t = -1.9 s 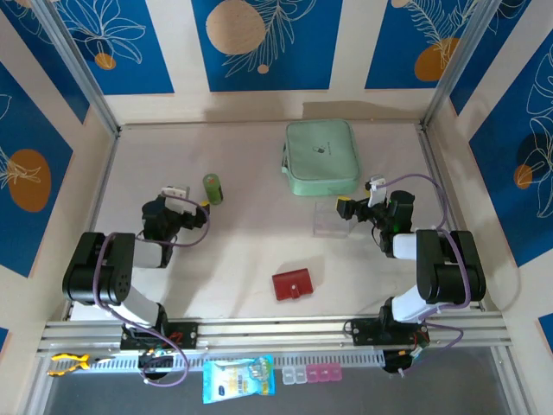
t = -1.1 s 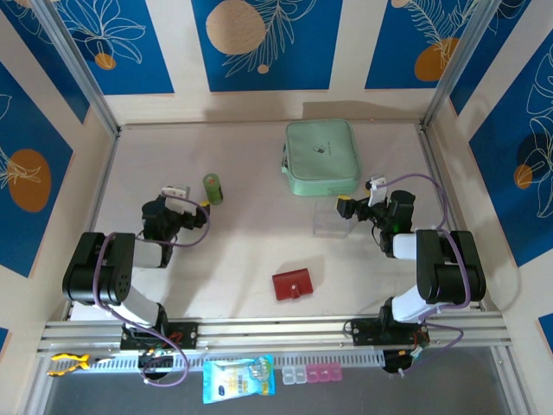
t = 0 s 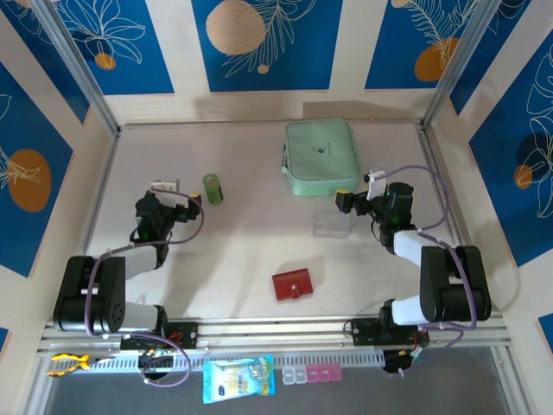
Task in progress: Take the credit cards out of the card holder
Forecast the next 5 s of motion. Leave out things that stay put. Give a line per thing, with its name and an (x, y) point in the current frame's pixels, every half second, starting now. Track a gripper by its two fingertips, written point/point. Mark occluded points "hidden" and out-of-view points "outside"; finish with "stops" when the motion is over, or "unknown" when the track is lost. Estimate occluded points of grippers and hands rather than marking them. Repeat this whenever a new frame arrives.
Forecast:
clear plastic box: (332, 220) (332, 220) (332, 220) (332, 220) (332, 220) (324, 217) (324, 217) (324, 217) (321, 219) (286, 214) (274, 200)
robot's left gripper: (164, 190)/(194, 193) (158, 186)/(187, 181) (155, 188)/(186, 183) (158, 196)/(188, 193) stops
robot's right gripper: (340, 191)/(366, 185) (348, 187)/(370, 190) (348, 213)/(362, 215) (347, 218)/(355, 219) (347, 220)/(351, 221) (336, 212)/(337, 212) (339, 214)/(343, 215) (340, 218)/(344, 219) (338, 220)/(339, 220) (304, 206)/(304, 206) (287, 202)/(288, 202)

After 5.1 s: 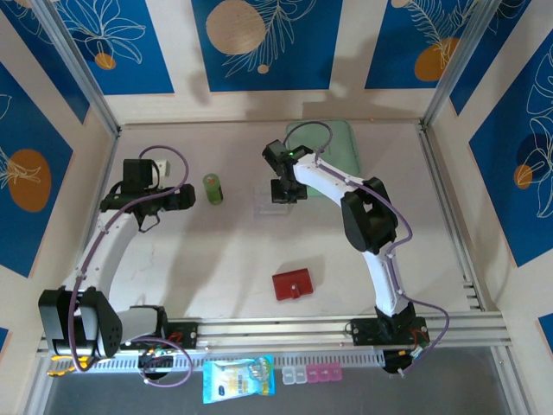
clear plastic box: (272, 197) (281, 194) (289, 190) (295, 187) (282, 189) (281, 193) stops
green zippered case: (322, 158) (327, 156) (332, 153) (337, 150) stops
robot's right gripper: (288, 201)/(288, 201) (287, 202)/(288, 202) (299, 197)/(299, 197) (315, 192)/(315, 192) (296, 193)/(296, 193) (296, 196)/(297, 196) (294, 195)/(299, 195) (297, 190)/(302, 190) (298, 224)/(309, 223) (286, 257)/(315, 273) (291, 271)/(310, 297)

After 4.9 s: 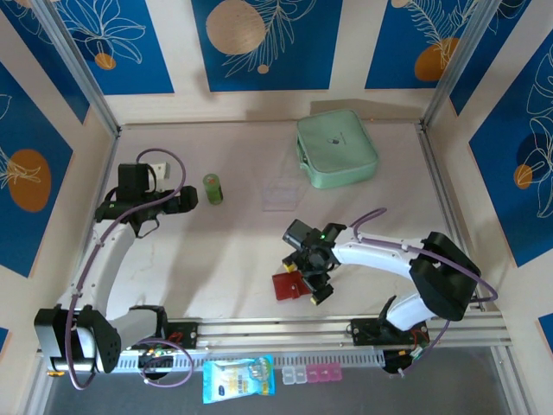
red card holder: (292, 284) (292, 285) (286, 276) (281, 266) (276, 255) (271, 247) stops
robot's left gripper: (162, 199)/(191, 196) (164, 199)/(193, 196) (164, 199)/(194, 196) (168, 201)/(197, 195) (194, 220)/(217, 212) (222, 231)/(237, 225) (250, 232)/(250, 232) (259, 241)/(259, 240) (262, 243)/(262, 243) stops
robot's right gripper: (293, 271)/(314, 296) (286, 272)/(304, 298) (283, 264)/(298, 282) (270, 247)/(292, 253) (263, 246)/(283, 244) (262, 243)/(287, 241) (281, 239)/(298, 241) (273, 244)/(284, 243) (273, 245)/(283, 244) (275, 246)/(280, 245) (277, 244)/(278, 244)

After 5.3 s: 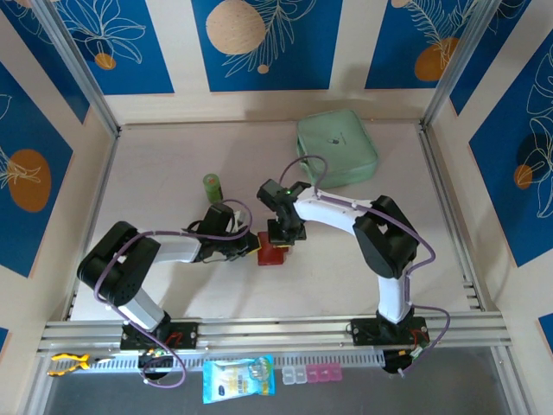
robot's left gripper: (259, 247)/(260, 247) (259, 247)/(260, 246) (259, 245)/(260, 244) (259, 245)/(260, 244) (256, 239)/(260, 236) (248, 232)/(253, 229) (234, 231)/(239, 228) (244, 244)/(247, 243) (246, 252)/(246, 252) (240, 251)/(240, 250) (240, 246)/(241, 245)
robot's right gripper: (284, 244)/(284, 243) (294, 243)/(299, 243) (288, 244)/(293, 245) (285, 247)/(289, 248) (288, 245)/(289, 245) (294, 241)/(295, 241) (276, 235)/(277, 235) (282, 236)/(283, 236) (298, 242)/(299, 242) (295, 246)/(296, 246) (298, 246)/(308, 247)

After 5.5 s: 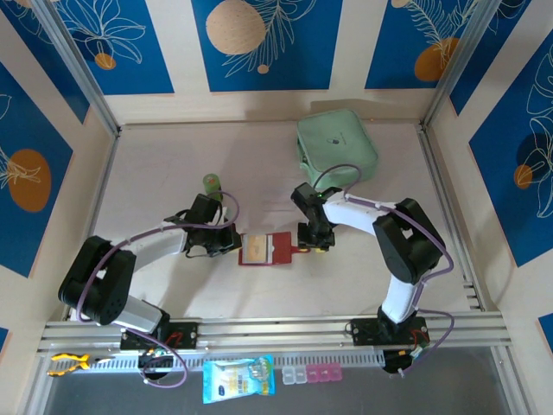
robot's right gripper: (306, 248)/(318, 249) (304, 244)/(316, 243) (283, 235)/(298, 234) (279, 246)/(298, 244) (284, 249)/(301, 247) (284, 249)/(301, 248) (284, 245)/(300, 243) (271, 242)/(284, 244) (264, 242)/(272, 244) (262, 244)/(269, 245) (264, 247)/(268, 247)

